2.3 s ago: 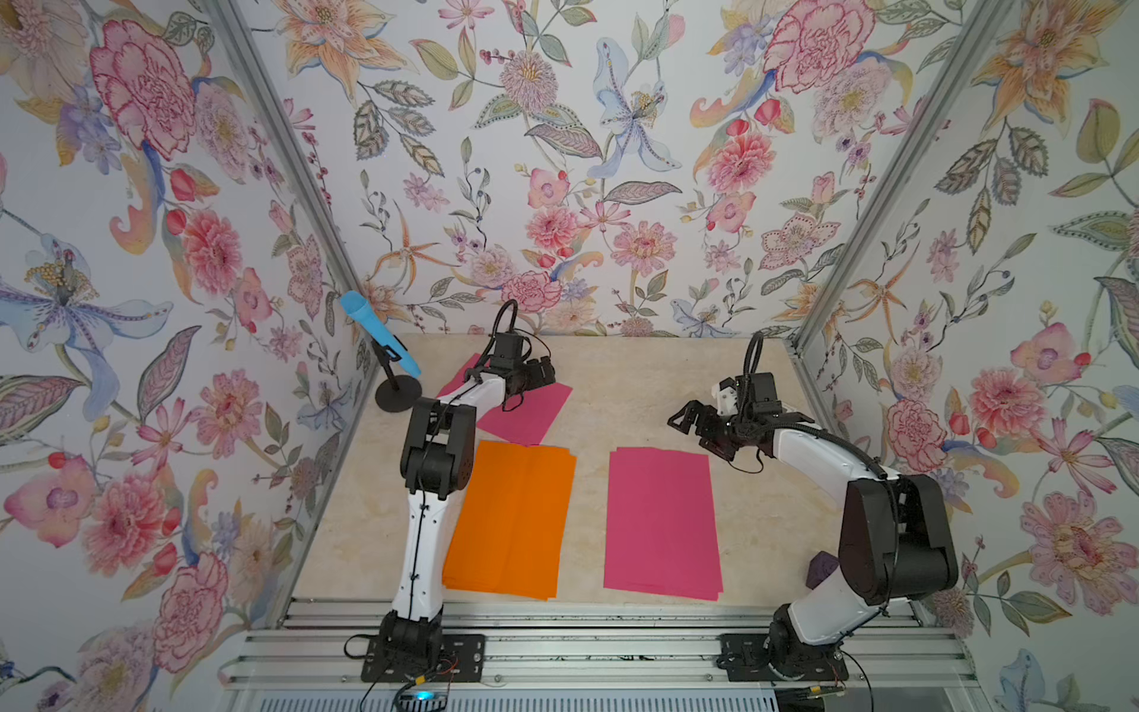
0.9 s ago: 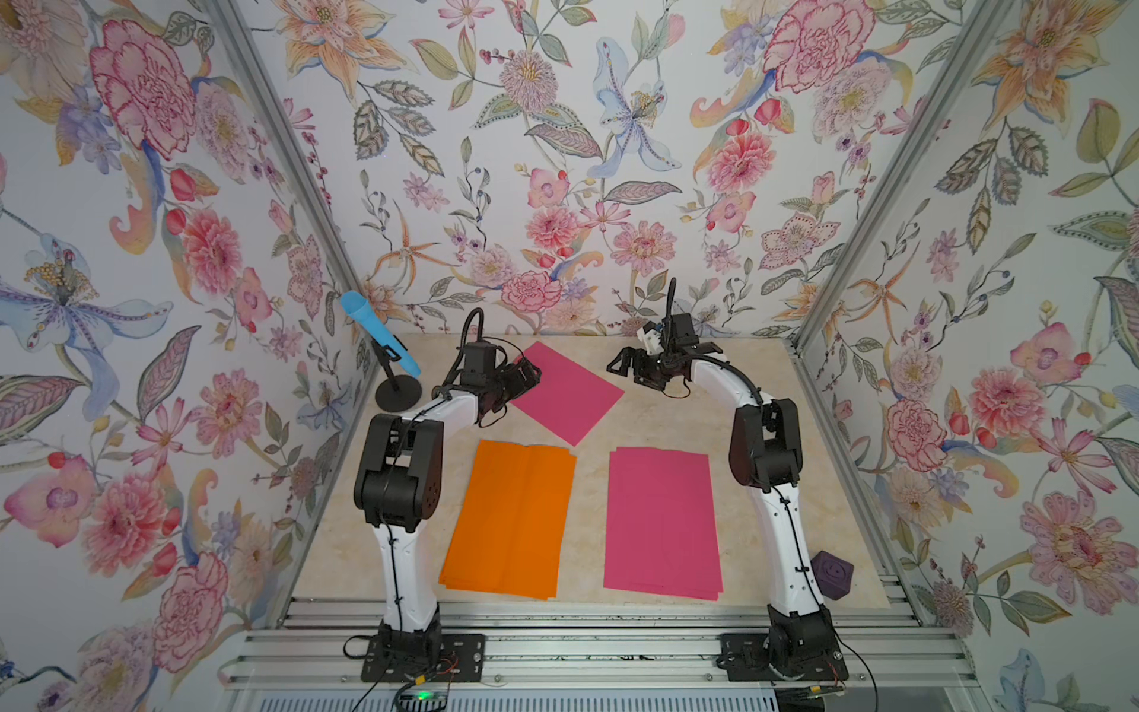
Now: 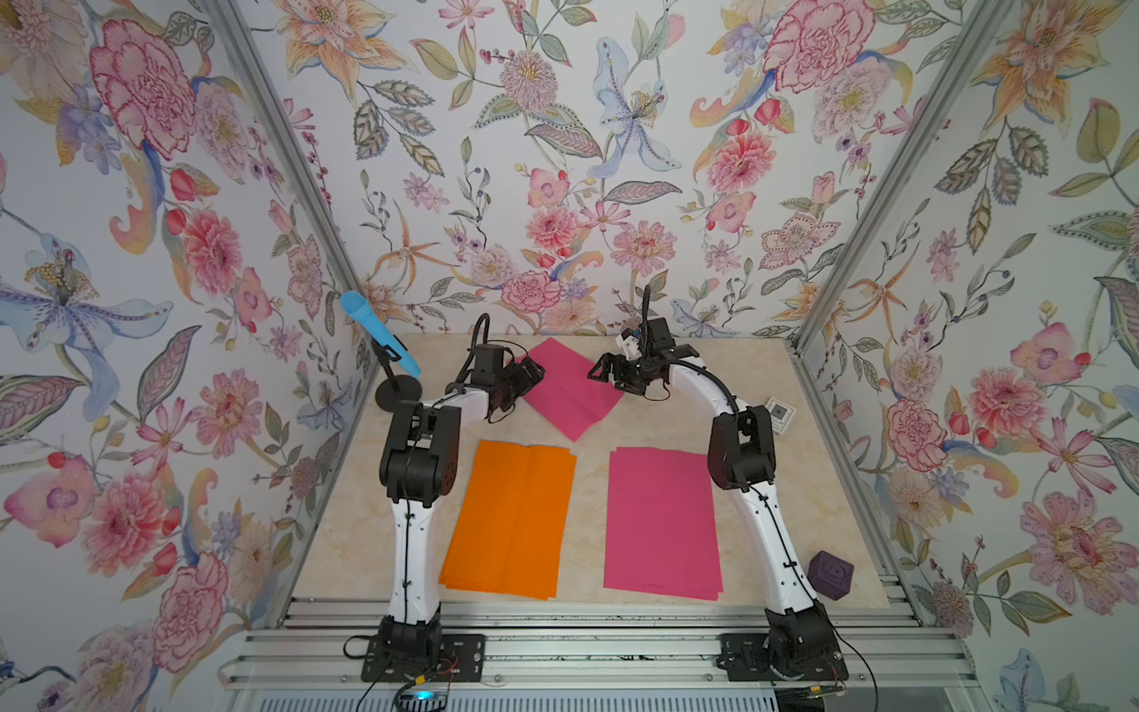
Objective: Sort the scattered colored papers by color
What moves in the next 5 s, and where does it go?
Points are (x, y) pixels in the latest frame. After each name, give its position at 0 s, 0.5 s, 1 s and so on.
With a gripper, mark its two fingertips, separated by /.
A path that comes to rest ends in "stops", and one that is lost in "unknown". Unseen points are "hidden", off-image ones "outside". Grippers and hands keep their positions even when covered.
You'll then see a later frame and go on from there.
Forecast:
pink paper sheet: (566, 386) (587, 377) (573, 390) (569, 390) (569, 390) (571, 388) (581, 381) (589, 384) (573, 388) (539, 388) (537, 388)
robot's left gripper: (520, 393)/(544, 371) (549, 385)/(572, 365) (555, 382)/(575, 362) (524, 383)/(551, 365) (510, 387)/(538, 369) (523, 382)/(550, 364) (541, 377)/(564, 358) (563, 378)/(581, 358) (574, 372)/(587, 351) (536, 358)/(566, 346) (482, 353)/(518, 349)
robot's right gripper: (589, 375)/(614, 386) (596, 378)/(620, 391) (608, 376)/(628, 394) (611, 365)/(634, 379) (592, 366)/(615, 377) (584, 368)/(607, 379) (592, 366)/(608, 383) (600, 364)/(610, 385) (602, 375)/(614, 395) (606, 378)/(624, 395) (586, 382)/(607, 398)

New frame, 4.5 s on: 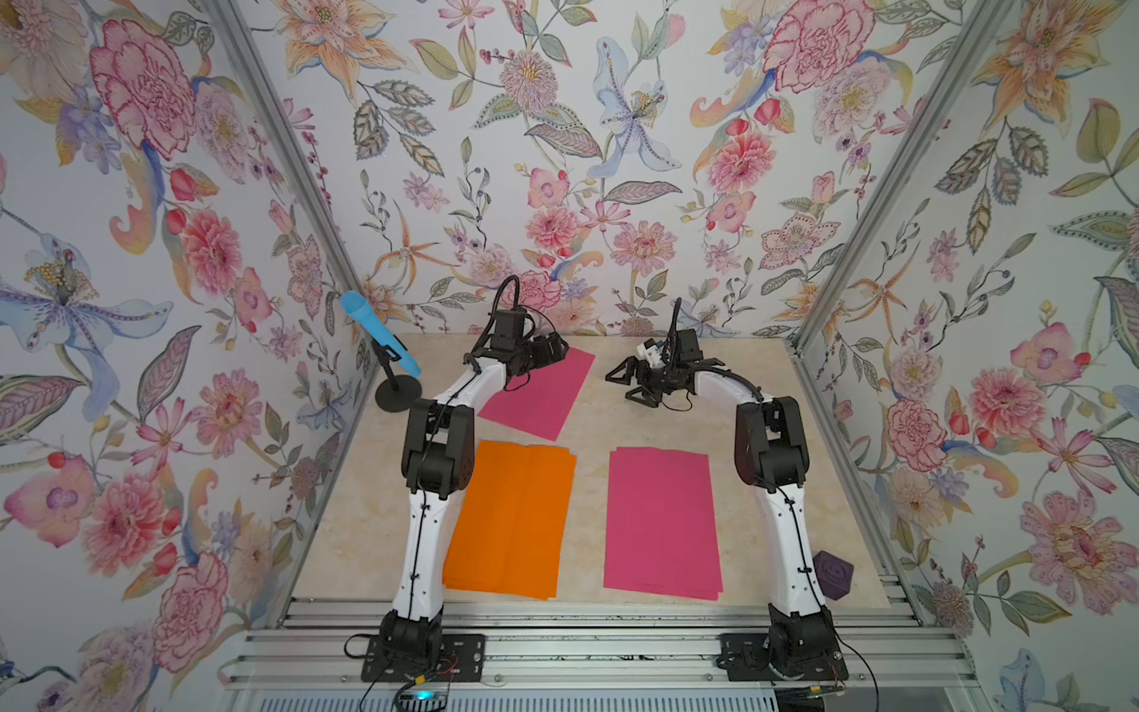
pink paper sheet: (539, 388) (537, 388) (537, 388) (547, 388) (572, 388) (593, 386) (602, 382) (603, 381) (599, 382) stops
robot's left gripper: (536, 358)/(566, 346) (483, 353)/(518, 349) (486, 376)/(519, 371) (499, 374)/(530, 366) (550, 382)/(576, 372) (567, 390)/(587, 377) (585, 372)/(596, 356) (584, 384)/(597, 367) (589, 374)/(600, 358) (565, 375)/(589, 366) (568, 374)/(569, 374)
robot's right gripper: (606, 378)/(624, 395) (586, 382)/(607, 398) (580, 385)/(600, 401) (576, 381)/(597, 398) (580, 381)/(601, 401) (604, 377)/(623, 398) stops

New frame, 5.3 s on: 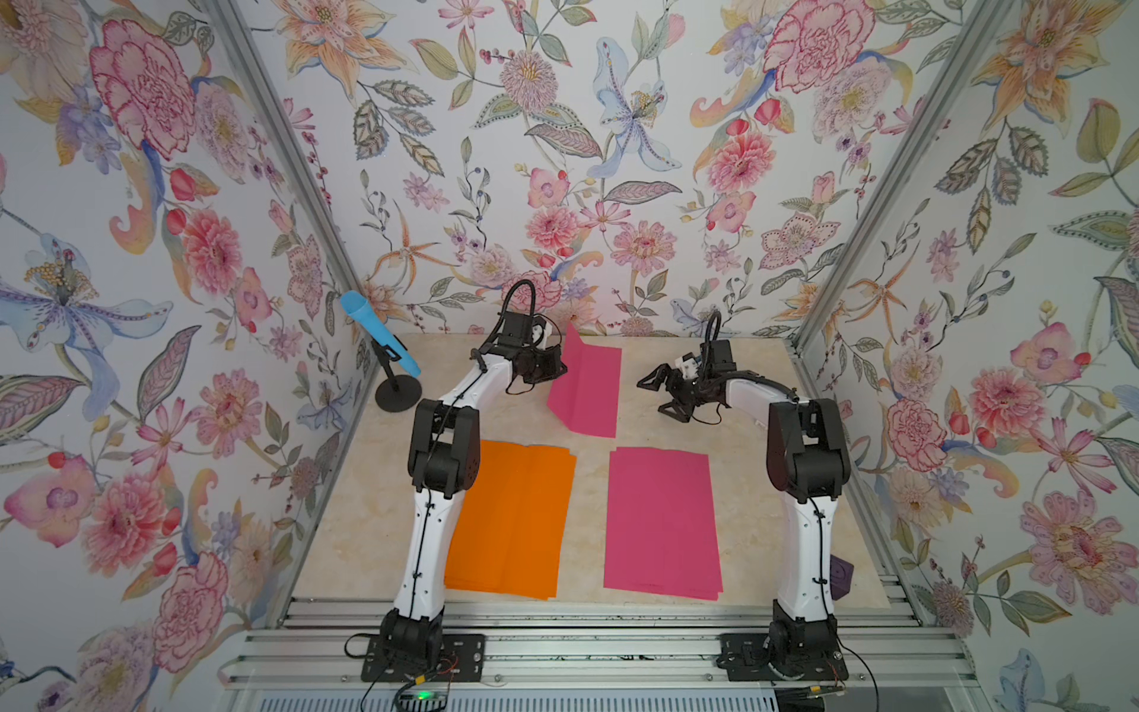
pink paper sheet: (584, 381) (612, 397) (648, 417) (673, 451) (675, 495) (675, 513) (676, 520) (675, 518) (668, 520) stops
robot's left gripper: (567, 369)/(568, 369) (630, 342)/(631, 342) (666, 362)/(667, 362) (659, 445)/(659, 445) (664, 491)/(664, 491) (659, 503)/(659, 503) (643, 513)/(643, 512) (640, 512)/(641, 512) (619, 511)/(647, 505) (595, 503)/(627, 498) (603, 506)/(638, 500)
robot's right gripper: (638, 384)/(658, 408) (671, 390)/(693, 416) (709, 401)/(725, 430) (727, 406)/(742, 436) (717, 433)/(735, 462) (709, 441)/(731, 468) (698, 476)/(726, 501) (699, 477)/(728, 502) (695, 489)/(725, 514) (682, 484)/(711, 507) (686, 477)/(717, 499)

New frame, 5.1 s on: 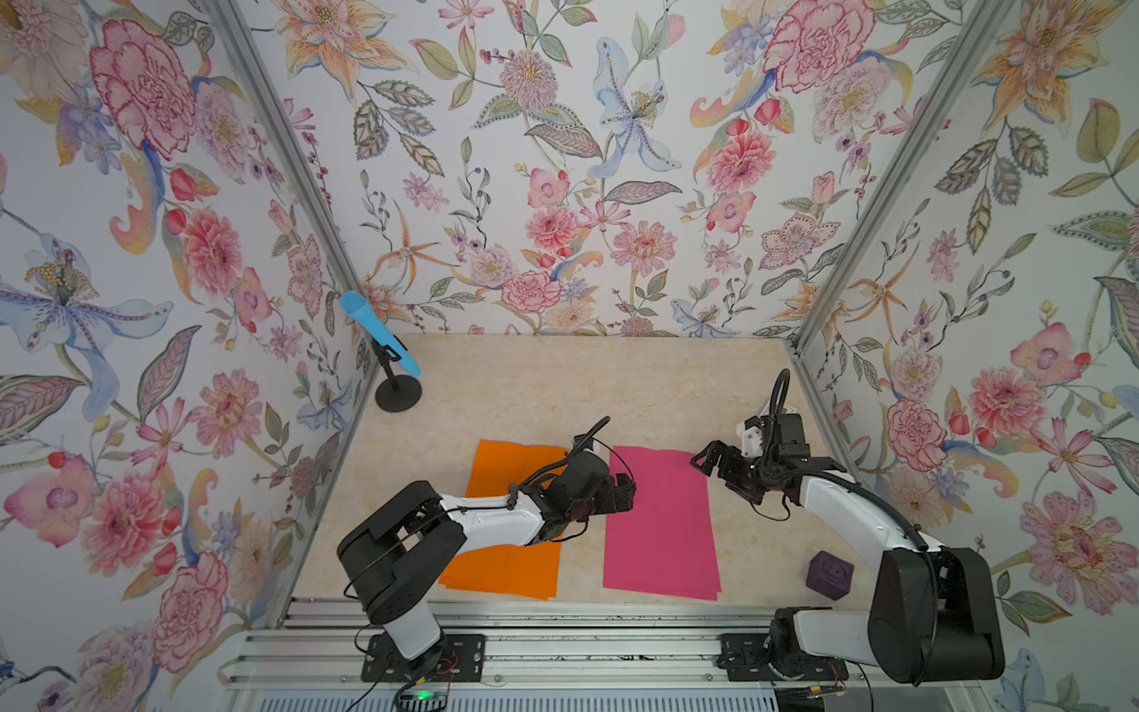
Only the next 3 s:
robot's left gripper: (596, 491)/(633, 487) (498, 412)/(544, 408) (389, 439)/(436, 426) stops
robot's right gripper: (692, 462)/(725, 483) (722, 441)/(761, 458) (742, 446)/(785, 462) (743, 454)/(789, 465) (744, 444)/(791, 454) (732, 438)/(779, 444) (735, 440)/(781, 445)

